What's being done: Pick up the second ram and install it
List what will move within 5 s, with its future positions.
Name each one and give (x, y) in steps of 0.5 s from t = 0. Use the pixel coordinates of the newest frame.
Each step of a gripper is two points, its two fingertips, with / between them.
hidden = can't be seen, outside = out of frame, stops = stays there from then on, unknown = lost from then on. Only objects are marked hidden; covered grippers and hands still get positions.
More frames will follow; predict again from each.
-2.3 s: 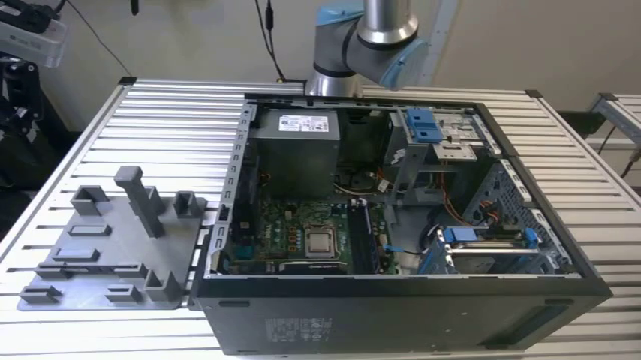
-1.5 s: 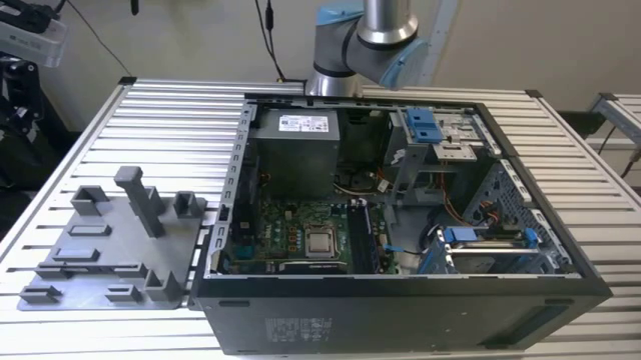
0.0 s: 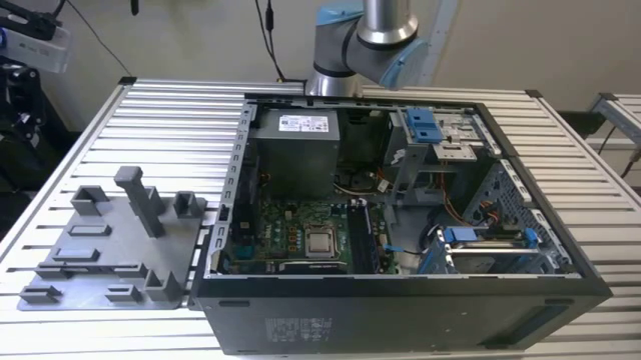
gripper: (35, 168)/(11, 190) (35, 168)/(12, 190) (36, 170)/(13, 191) (39, 173)/(16, 194) (42, 177)/(20, 198) (44, 180)/(22, 201) (47, 183)/(25, 204) (49, 185)/(28, 207) (51, 188)/(30, 209) (53, 191)/(33, 212) (57, 195)/(37, 216)

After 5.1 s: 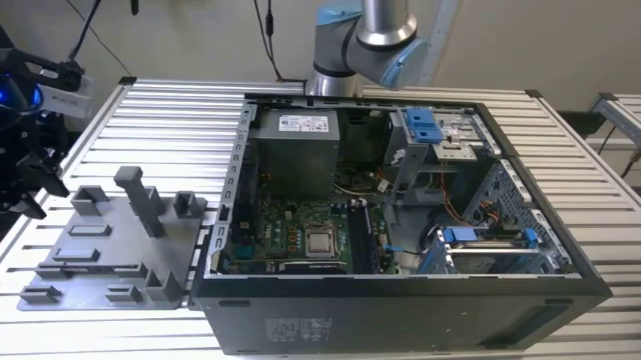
gripper: (58, 195)/(38, 216) (62, 198)/(44, 219) (68, 200)/(51, 222) (70, 201)/(53, 222) (70, 201)/(53, 222) (71, 203)/(54, 224) (72, 205)/(56, 226) (74, 206)/(57, 228) (75, 208)/(59, 229) stops

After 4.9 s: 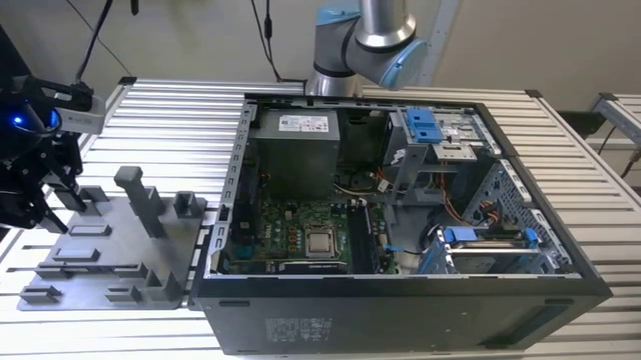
gripper: (77, 210)/(61, 232) (78, 212)/(62, 233) (79, 214)/(63, 234) (80, 215)/(65, 236) (81, 217)/(66, 238) (82, 218)/(67, 239) (84, 220)/(69, 241) (85, 222)/(70, 243) (84, 225)/(69, 245) (83, 228)/(68, 248) (83, 230)/(68, 251)

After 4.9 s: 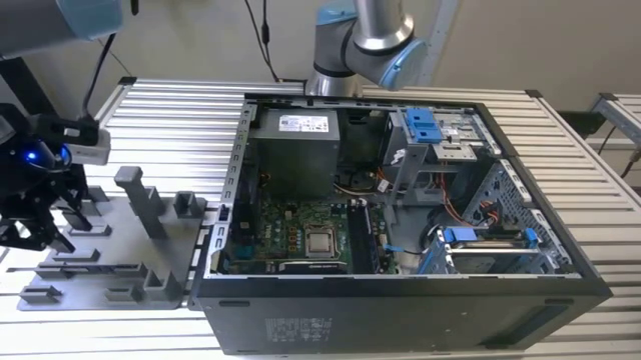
gripper: (83, 230)/(68, 251) (83, 232)/(69, 252) (84, 233)/(70, 254) (85, 235)/(71, 255) (86, 237)/(73, 258) (87, 242)/(74, 262) (87, 251)/(74, 272) (90, 253)/(77, 274) (90, 256)/(78, 277) stops

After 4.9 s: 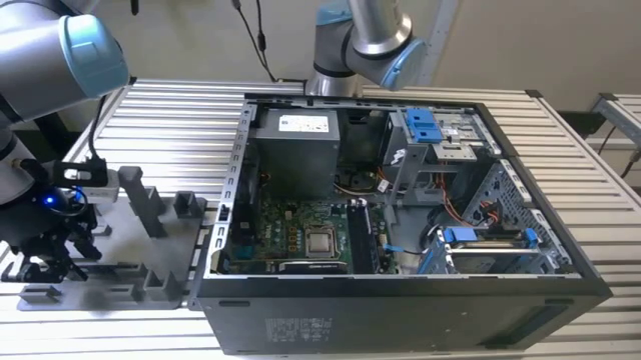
gripper: (93, 259)/(82, 280) (93, 259)/(82, 279) (94, 259)/(82, 280) (94, 260)/(83, 279) (91, 266)/(87, 273) (90, 268)/(88, 271) (90, 268)/(88, 271) (90, 268)/(88, 271) (88, 267)/(87, 270) (86, 265)/(85, 267) (85, 263)/(83, 265)

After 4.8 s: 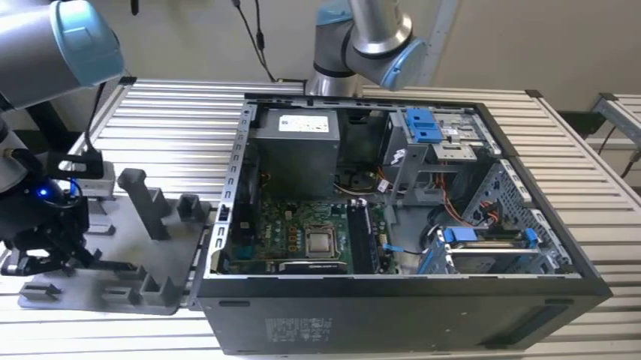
RAM stick: (84, 264) (83, 263) (82, 261) (81, 260) (79, 258) (78, 257) (77, 256) (75, 254) (73, 252) (71, 250) (69, 248)
gripper: (85, 263)/(84, 266) (84, 262)/(82, 264) (82, 260)/(81, 263) (81, 259)/(80, 262) (80, 257)/(78, 260) (78, 256)/(77, 259) (77, 255)/(75, 257) (75, 253)/(74, 256) (74, 251)/(72, 254) (72, 249)/(70, 252) (70, 247)/(68, 250)

